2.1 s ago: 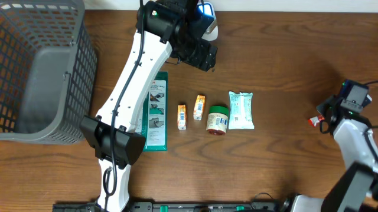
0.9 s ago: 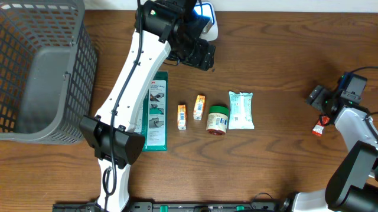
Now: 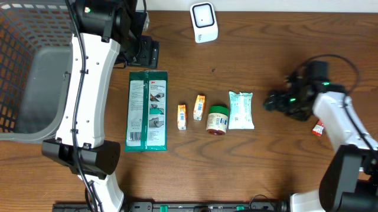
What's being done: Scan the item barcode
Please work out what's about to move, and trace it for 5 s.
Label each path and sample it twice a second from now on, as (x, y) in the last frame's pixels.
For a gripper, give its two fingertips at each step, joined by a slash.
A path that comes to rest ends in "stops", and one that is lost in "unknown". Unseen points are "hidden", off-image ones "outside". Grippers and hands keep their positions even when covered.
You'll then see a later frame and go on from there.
robot's left gripper: (126, 60)/(154, 63) (133, 58)/(160, 60) (188, 60)/(189, 60) (218, 75)/(219, 76) (227, 88)/(229, 88) (231, 98)/(233, 98) stops
robot's right gripper: (261, 106)/(283, 112) (237, 103)/(260, 104) (234, 103)/(256, 105) (235, 103)/(254, 105) (236, 103)/(253, 105) (246, 101)/(262, 105) (246, 103)/(260, 107) (242, 108)/(253, 111) (239, 114)/(246, 116) (239, 110)/(245, 112) (238, 111)/(242, 111)

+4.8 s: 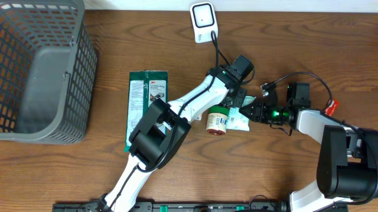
pale teal wipes pack: (241, 112) (242, 112) (243, 111) (249, 108) (248, 102) (238, 96) (229, 92) (224, 97) (225, 96) (232, 80) (230, 49)
robot's left gripper: (232, 100)/(235, 101) (231, 100)/(234, 100) (227, 78)/(233, 79) (173, 50)/(181, 51) (88, 53)/(107, 47) (79, 61)/(111, 50) stops
robot's right gripper: (240, 110)/(245, 111) (240, 111)/(242, 111) (245, 109)/(246, 109) (250, 108)/(250, 108) (255, 105)/(255, 105) (248, 104)/(248, 104) (230, 91)/(230, 91) (228, 96)/(228, 96) (229, 96)/(229, 96) (235, 85)/(235, 85) (234, 50)/(235, 49)

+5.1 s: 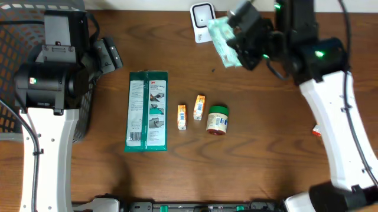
pale teal wipes pack: (226, 41) hidden (196, 28) (195, 22) (194, 15) (193, 9) (228, 27) (264, 45) (284, 89) (306, 117) (319, 120)
robot's right gripper: (229, 42)/(229, 41) (196, 44)/(197, 43) (188, 27)/(188, 26) (197, 14)/(197, 14) (197, 17)/(197, 17) (196, 12)/(196, 12) outside (267, 47)/(267, 47) (285, 101)/(285, 101) (315, 117)/(315, 117) (325, 115)/(325, 115)

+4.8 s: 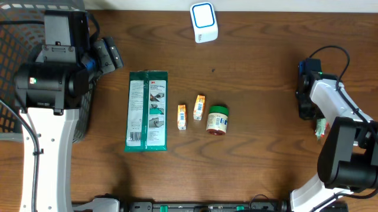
pale teal wipes pack: (320, 120) (319, 120) (319, 119) (317, 116) (309, 110) (309, 110) (309, 110) (310, 111) (311, 111) (312, 111) (316, 110)
robot's right gripper: (324, 116)/(325, 116) (312, 114)/(313, 114) (326, 120)/(326, 120) (323, 115)/(323, 115) (306, 105)/(306, 105) (295, 107)/(318, 112) (298, 98)/(324, 105) (308, 96)/(308, 96) (301, 109)/(301, 109) (300, 103)/(301, 103) (311, 113)/(312, 113)

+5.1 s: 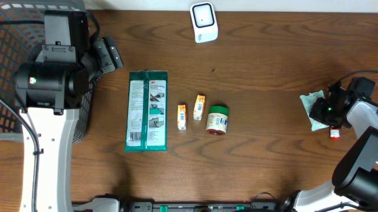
green-lidded jar: (217, 120) (217, 120) (217, 120) (217, 120) (217, 120) (217, 120) (219, 119) (221, 117) (223, 114) (227, 114) (230, 120)
robot's right gripper: (313, 114)/(313, 114) (298, 105)/(299, 106) (228, 84)/(245, 84) (199, 95)/(226, 94) (209, 88)/(238, 91) (212, 100)/(234, 108) (210, 107)/(230, 114) (212, 112)/(226, 118) (216, 102)/(233, 105) (220, 104)/(237, 105) (221, 116)/(238, 115)

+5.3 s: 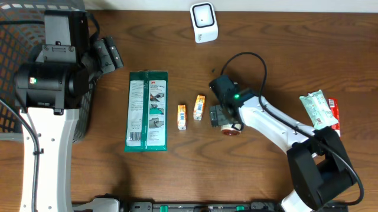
green-lidded jar: (231, 121) (233, 121) (233, 121) (231, 121) (233, 121) (234, 122) (234, 117) (235, 109) stops
robot's right gripper: (217, 118)/(244, 114) (232, 94)/(259, 99) (222, 108)/(246, 113) (223, 109)/(244, 113) (224, 110)/(243, 114) (226, 111)/(242, 114) (230, 97)/(247, 99) (230, 97)/(247, 98) (224, 100)/(252, 101) (224, 94)/(251, 99) (223, 103)/(248, 110)

